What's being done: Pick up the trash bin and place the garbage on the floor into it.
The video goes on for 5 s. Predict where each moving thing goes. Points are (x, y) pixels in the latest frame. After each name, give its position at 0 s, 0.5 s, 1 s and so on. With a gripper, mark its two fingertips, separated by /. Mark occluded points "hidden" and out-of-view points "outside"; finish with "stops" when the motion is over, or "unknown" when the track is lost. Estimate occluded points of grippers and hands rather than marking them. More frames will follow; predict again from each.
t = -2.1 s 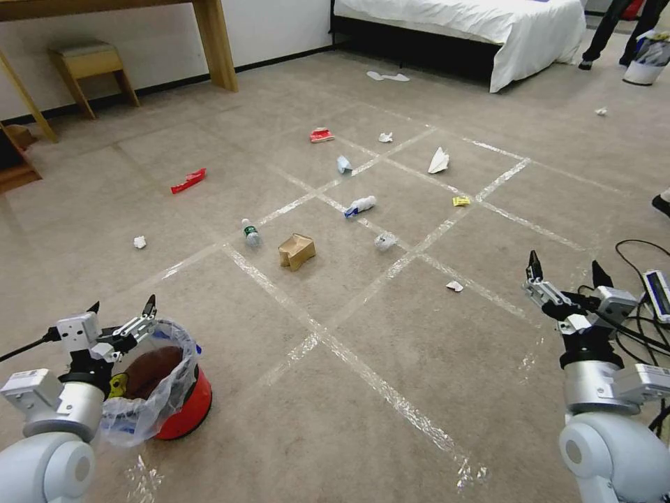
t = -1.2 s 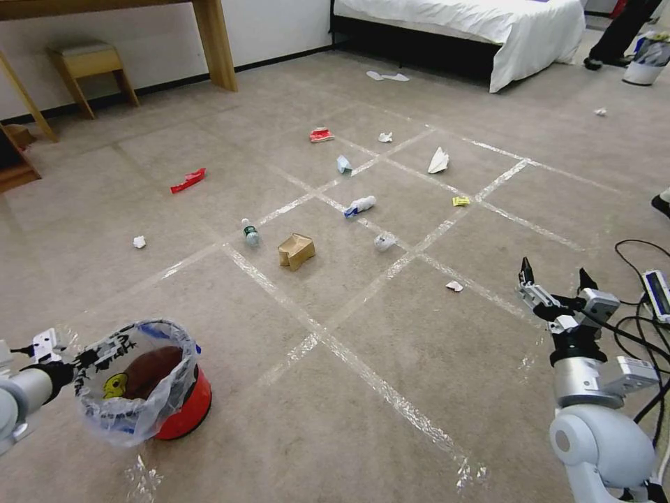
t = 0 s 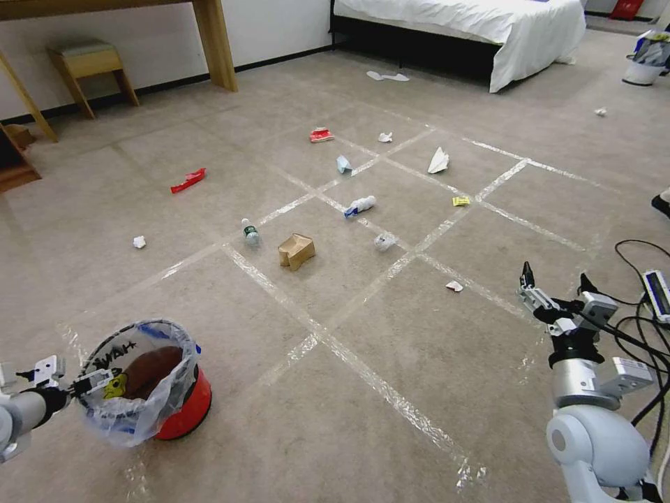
red trash bin with plastic liner: (147, 381) (147, 381) (149, 381) (148, 364) (141, 347) (137, 340) (136, 338) (131, 338) (125, 336) stops
small pink wrapper: (454, 286) (454, 286) (454, 286) (454, 286) (454, 286) (456, 292) (462, 310) (470, 330) (478, 350) (483, 365) (488, 379)
crumpled clear plastic: (385, 241) (385, 241) (385, 241) (385, 241) (385, 241) (386, 246) (388, 260) (391, 275) (394, 290) (396, 302) (398, 311)
brown paper bag: (296, 251) (296, 251) (296, 251) (296, 251) (296, 251) (295, 257) (294, 271) (292, 288) (291, 304) (289, 317) (288, 328)
robot's left gripper: (79, 389)/(121, 370) (94, 386)/(118, 376) (109, 380)/(110, 380) (107, 370)/(107, 369) (90, 340)/(91, 340) (88, 342)/(88, 342) (90, 340)/(90, 340) (82, 342)/(82, 342) (71, 342)/(71, 342) stops
robot's right gripper: (586, 277)/(529, 264) (587, 278)/(530, 264) (589, 281)/(532, 267) (599, 279)/(540, 265) (604, 270)/(544, 258) (598, 268)/(538, 257) (595, 266)/(536, 256) stops

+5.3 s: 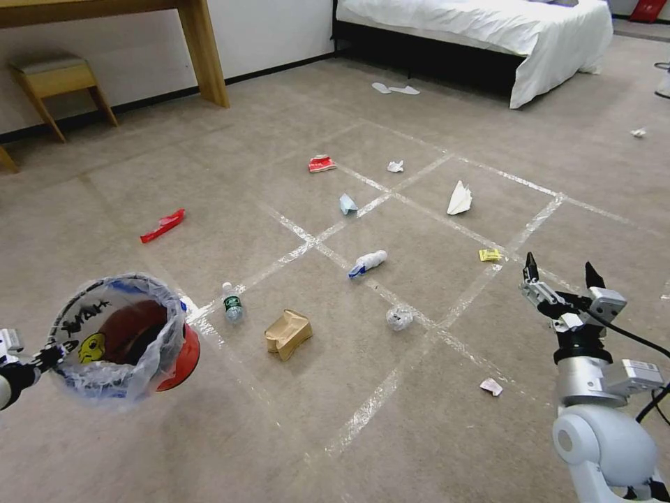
red trash bin with plastic liner: (125, 337) (126, 335) (129, 341) (132, 344) (132, 348) (133, 349) (134, 350) (137, 351) (140, 353) (143, 353) (152, 346)
small pink wrapper: (491, 387) (491, 387) (491, 387) (491, 387) hidden hidden (488, 382) (486, 382) (485, 382) (488, 357) (479, 267)
robot's left gripper: (76, 343)/(76, 343) (78, 341)/(78, 341) (82, 345)/(82, 345) (85, 348)/(86, 348) (84, 354)/(85, 354) (86, 354)/(86, 354) (88, 355)/(88, 354) (92, 355)/(92, 354) (94, 356)/(94, 356) (96, 357)/(96, 357) (105, 348)/(106, 348)
robot's right gripper: (591, 266)/(532, 255) (593, 266)/(534, 254) (585, 306)/(532, 287) (523, 402)/(487, 373) (504, 395)/(472, 369) (505, 398)/(476, 374) (495, 392)/(481, 380) (489, 391)/(483, 386) (483, 388)/(483, 387) (493, 378)/(493, 378) (500, 273)/(500, 273)

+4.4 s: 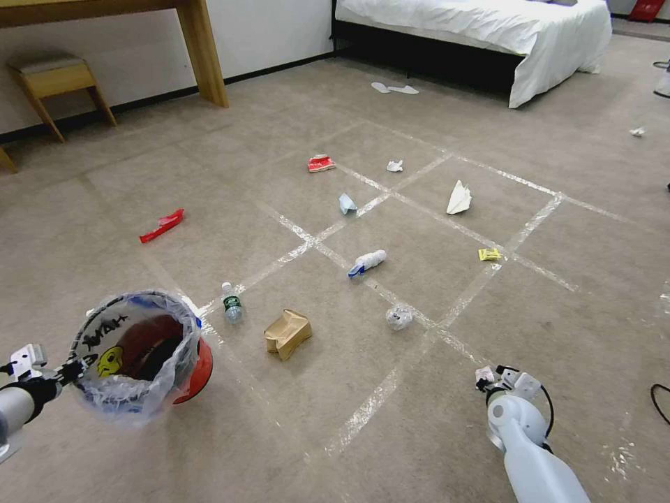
red trash bin with plastic liner: (141, 354) (149, 348) (163, 336) (170, 334) (169, 335) (169, 335) (168, 335) (164, 333) (160, 333) stops
small pink wrapper: (485, 375) (500, 283) (394, 201) (217, 255) (206, 289) (196, 323) (187, 351) (183, 350) (180, 349) stops
robot's left gripper: (95, 357)/(96, 357) (102, 351)/(103, 351) (118, 336)/(119, 336) (126, 333)/(126, 333) (124, 332)/(124, 332) (125, 332)/(125, 332) (123, 335)/(123, 335) (119, 336)/(119, 336) (115, 335)/(115, 335) (112, 336)/(113, 336) (109, 338)/(109, 338)
robot's right gripper: (489, 381)/(489, 381) (508, 306)/(508, 306) (405, 210)/(405, 210) (224, 267)/(224, 267) (153, 294)/(153, 294) (166, 302)/(156, 308) (183, 276)/(143, 295) (328, 164)/(282, 164) (547, 142)/(496, 135) (621, 234)/(558, 224) (587, 262)/(530, 251)

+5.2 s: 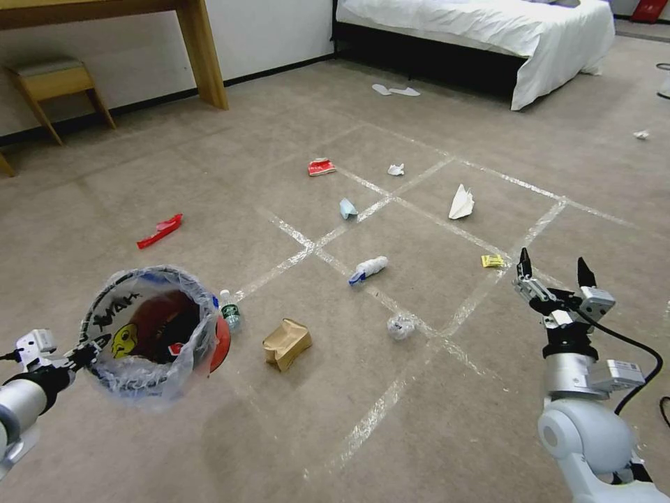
red trash bin with plastic liner: (155, 333) (156, 334) (158, 335) (157, 338) (158, 337) (154, 345) (150, 350) (152, 351) (153, 352) (155, 350) (163, 344)
small pink wrapper: (176, 349) (177, 350) (179, 351) (179, 353) (179, 351) (176, 359) (172, 363) (173, 365) (175, 367) (177, 362) (185, 358)
crumpled clear plastic: (401, 326) (404, 337) (406, 343) (406, 344) (406, 344) (406, 344) (406, 344) (404, 341) (406, 336) (419, 279) (329, 212)
brown paper bag: (287, 344) (287, 356) (286, 364) stops
robot's left gripper: (109, 337)/(109, 337) (110, 338)/(110, 338) (111, 339)/(111, 339) (111, 342)/(111, 341) (111, 340)/(112, 340) (108, 348)/(109, 348) (103, 354)/(103, 353) (105, 354)/(105, 354) (107, 356)/(107, 356) (110, 352)/(110, 352) (117, 349)/(117, 349)
robot's right gripper: (583, 261)/(526, 250) (574, 260)/(519, 250) (561, 262)/(508, 250) (529, 276)/(484, 262) (514, 284)/(474, 268) (423, 346)/(391, 331) (422, 351)/(391, 338) (414, 348)/(394, 339) (404, 345)/(402, 344) (415, 279)/(415, 279) (356, 216)/(356, 216)

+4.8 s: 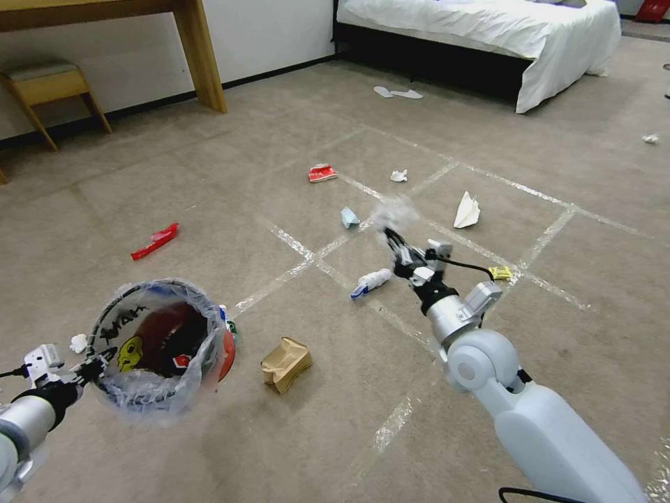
crumpled clear plastic: (394, 216) (254, 209) (164, 276) (138, 293) (137, 298) (155, 318) (178, 342) (182, 349) (180, 351) (179, 355) (177, 358)
robot's right gripper: (388, 229)/(388, 229) (249, 241)/(249, 241) (169, 302)/(168, 302) (148, 313)/(148, 314) (160, 311)/(149, 322) (173, 303)/(139, 338) (182, 277)/(134, 318) (219, 222)/(166, 253) (382, 158)/(342, 151) (369, 282)/(334, 271) (342, 350)/(306, 342)

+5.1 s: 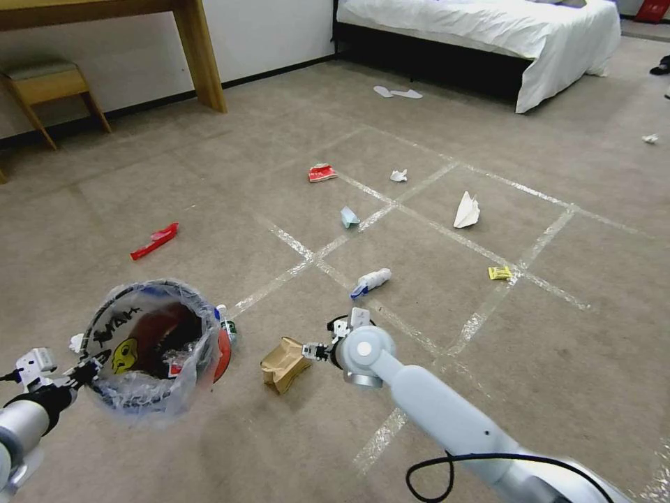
red trash bin with plastic liner: (155, 349) (149, 353) (142, 356) (141, 358) (143, 359) (145, 361) (145, 361) (146, 359) (152, 351) (155, 344) (156, 341)
crumpled clear plastic: (177, 358) (171, 362) (165, 364) (165, 365) (167, 367) (170, 368) (170, 368) (170, 366) (177, 359) (179, 353) (180, 350)
brown paper bag: (286, 365) (286, 365) (286, 365) (286, 364) (287, 364) (289, 363) (292, 362) (293, 346) (310, 273) (269, 213) (143, 221)
robot's left gripper: (109, 353)/(109, 353) (101, 356)/(102, 355) (90, 360)/(90, 360) (93, 363)/(93, 363) (94, 363)/(94, 363) (97, 365)/(97, 365) (98, 364)/(98, 364) (96, 364)/(96, 364) (106, 354)/(106, 354) (110, 348)/(110, 348) (110, 343)/(110, 342)
robot's right gripper: (342, 357)/(306, 349) (333, 365)/(298, 356) (329, 373)/(294, 363) (318, 370)/(284, 359) (318, 371)/(286, 362) (315, 369)/(295, 364) (306, 365)/(302, 364) (301, 354)/(300, 354) (320, 280)/(320, 280) (280, 204)/(280, 204) (152, 251)/(152, 251)

